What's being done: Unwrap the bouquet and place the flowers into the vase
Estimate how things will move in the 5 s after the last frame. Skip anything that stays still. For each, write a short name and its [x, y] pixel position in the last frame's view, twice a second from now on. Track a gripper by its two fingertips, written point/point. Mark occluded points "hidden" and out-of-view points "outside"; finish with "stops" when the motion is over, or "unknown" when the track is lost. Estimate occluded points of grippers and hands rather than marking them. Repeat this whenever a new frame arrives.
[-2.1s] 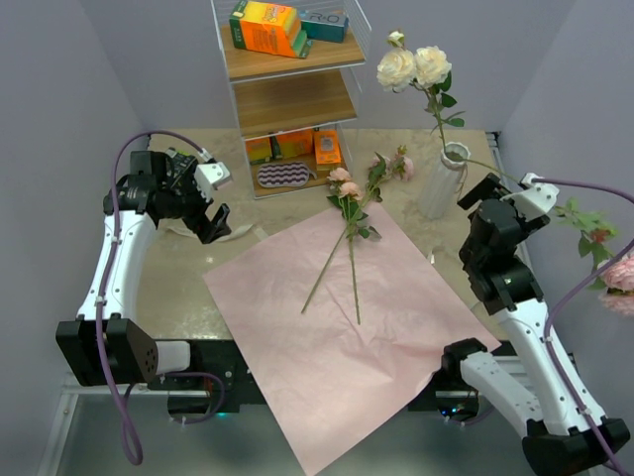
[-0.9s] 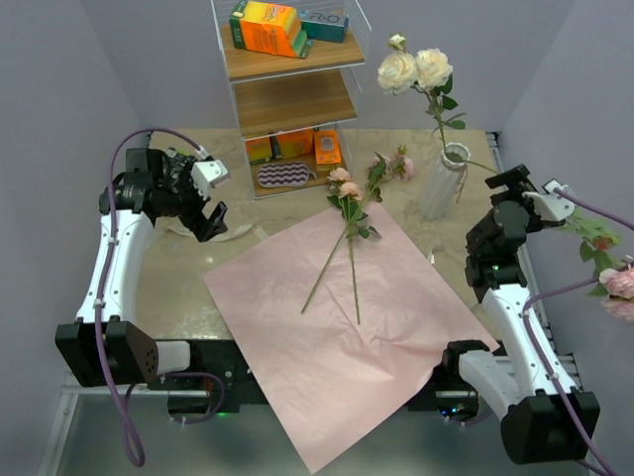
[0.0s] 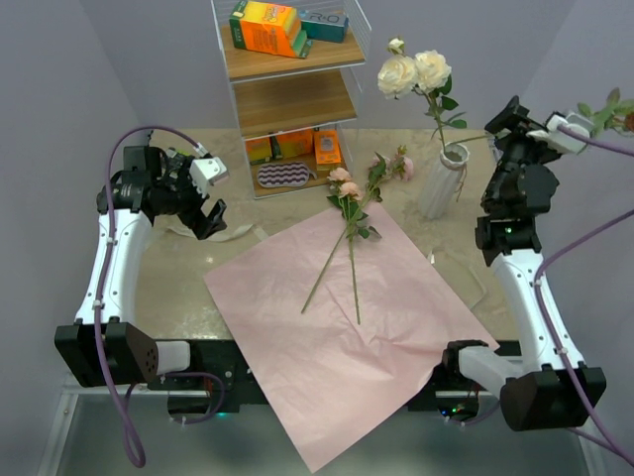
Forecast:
pink rose stem: [570, 125] [535, 158] [486, 198] stops
robot's left gripper: [207, 197]/[226, 225] [207, 196]/[226, 224] [208, 196]/[228, 224] [217, 202]/[235, 229] [221, 208]/[238, 235] [222, 213]/[239, 239] [222, 215]/[239, 240] stops
robot's right gripper: [517, 97]/[551, 115] [501, 101]/[526, 107] [528, 104]/[555, 114] [483, 146]/[509, 159] [500, 127]/[521, 143] [477, 165]/[494, 181] [471, 187]/[478, 210] [475, 177]/[473, 201] [481, 181]/[476, 202] [494, 187]/[488, 205] [490, 197]/[488, 204]

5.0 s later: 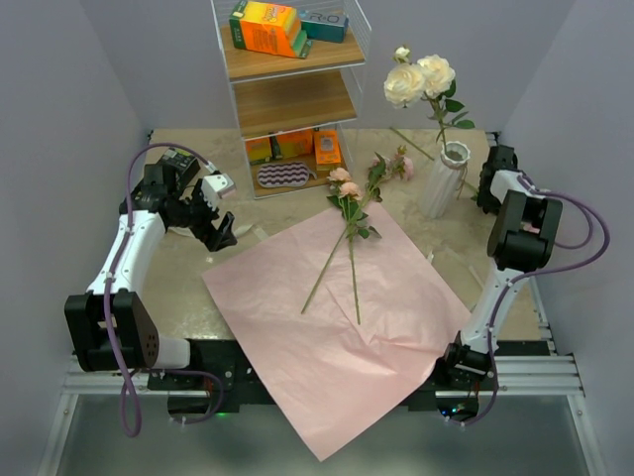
pink rose stem: [485, 198] [490, 196] [520, 160] [548, 146] [577, 142] [588, 122] [584, 117] [585, 129] [579, 115] [547, 77] [495, 61]
robot's right gripper: [490, 198]/[488, 203] [490, 194]/[490, 194] [511, 152]/[511, 152] [521, 162]/[521, 162] [566, 149]/[566, 149] [608, 117]/[608, 117] outside [625, 122]/[625, 122] [593, 123]/[593, 123] [526, 99]/[526, 99] [480, 88]/[480, 88]

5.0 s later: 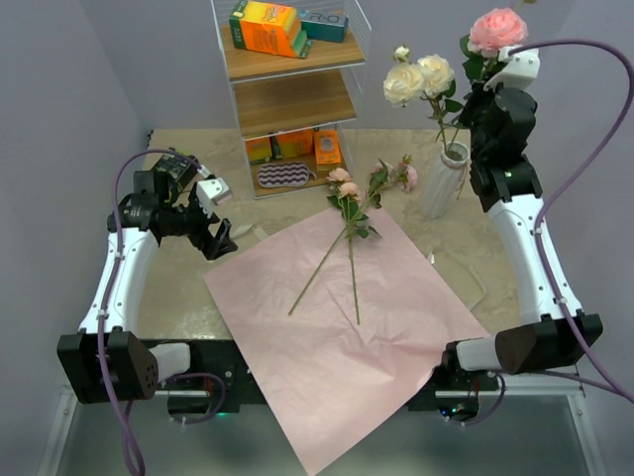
pink rose stem: [490, 59] [477, 74] [499, 88] [531, 93] [553, 93] stops
pink rose stem: [366, 208] [366, 208] [366, 208] [366, 208] [366, 208] [366, 208] [366, 208] [366, 208] [360, 207] [354, 206] [324, 203]
white rose stem: [429, 97] [428, 99] [434, 98] [441, 107] stops
robot's right gripper: [478, 89]/[478, 89] [453, 119]/[471, 122] [464, 124]/[508, 134] [449, 155]/[490, 158] [355, 197]/[385, 179] [331, 251]/[366, 245] [314, 239]/[336, 243] [318, 243]/[340, 249] [326, 234]/[344, 241] [332, 234]/[337, 235] [332, 229]/[332, 229]

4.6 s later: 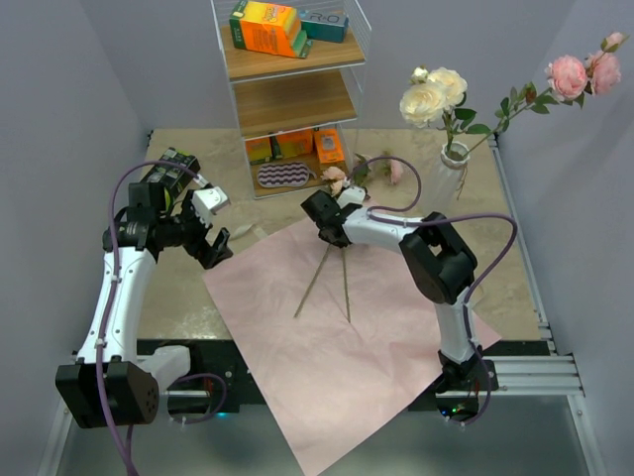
pink rose stem: [353, 206] [313, 202] [308, 188] [454, 132] [581, 80] [544, 65] [515, 56] [506, 59] [511, 58] [516, 57] [514, 54]
robot's left gripper: [212, 226]/[232, 253] [210, 228]/[231, 255] [211, 230]/[232, 257] [211, 230]/[232, 257] [214, 227]/[234, 254] [217, 220]/[236, 245] [220, 205]/[236, 229] [221, 194]/[235, 218] [220, 197]/[235, 220] stops
robot's right gripper: [335, 235]/[335, 235] [326, 224]/[326, 224] [294, 256]/[294, 256] [374, 141]/[374, 141] [564, 84]/[565, 84] [505, 55]/[505, 55] [520, 46]/[520, 46] [509, 59]/[509, 60] [508, 65]/[508, 65] [522, 50]/[522, 50] [512, 58]/[512, 58]

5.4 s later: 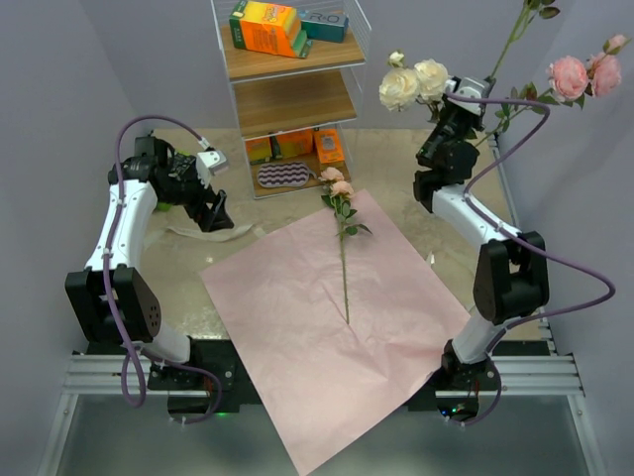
pink rose stem: [550, 92] [556, 105] [536, 118] [543, 127] stops
pink rose stem: [505, 52] [485, 62] [507, 111] [482, 92] [483, 99] [483, 106] stops
peach rose stem: [342, 221] [342, 221] [342, 221] [342, 221] [342, 221] [342, 221] [342, 221] [341, 221] [340, 222] [338, 219] [391, 179]
white rose stem: [424, 99] [432, 76] [438, 64] [441, 61] stops
robot's left gripper: [219, 201]/[234, 224] [219, 203]/[234, 226] [217, 200]/[233, 225] [217, 200]/[233, 226] [217, 198]/[234, 225] [216, 206]/[235, 231] [215, 214]/[235, 238] stops
robot's right gripper: [491, 76]/[492, 77] [471, 130]/[471, 130] [469, 117]/[490, 126] [449, 106]/[483, 113] [445, 144]/[487, 152] [434, 196]/[466, 199] [351, 248]/[377, 245] [329, 238]/[349, 235] [329, 233]/[346, 231] [337, 232]/[338, 232] [340, 193]/[341, 193]

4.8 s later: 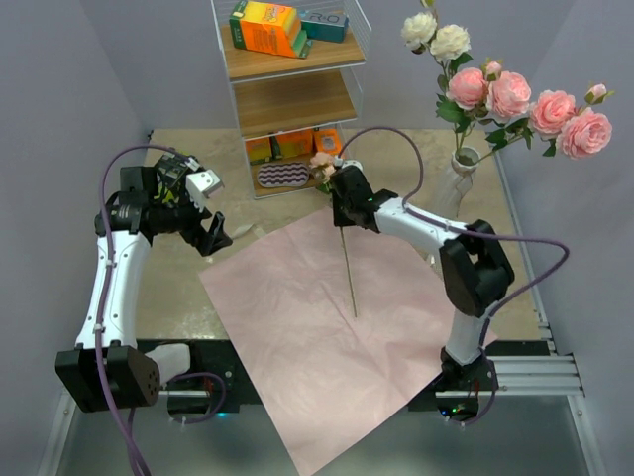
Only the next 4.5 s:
pink rose stem: [483, 105] [483, 105] [483, 103] [482, 98] [481, 88] [481, 85] [478, 86] [472, 89] [462, 87] [451, 85]
peach rose stem: [337, 210] [478, 129] [551, 77] [541, 62] [545, 63] [535, 68] [523, 76] [514, 102] [497, 115] [481, 128]
white rose stem: [444, 61] [444, 61] [444, 61] [444, 61] [444, 61] [444, 61] [444, 61] [445, 61] [451, 58] [457, 56]
robot's right gripper: [338, 218]/[338, 218] [400, 146]/[401, 146] [528, 109]/[529, 109] [526, 73]/[527, 73] [537, 65]/[537, 66] [516, 79]/[517, 79] [499, 89]/[514, 96] [471, 99]/[508, 107] [441, 129]/[480, 131] [419, 138]/[457, 130]

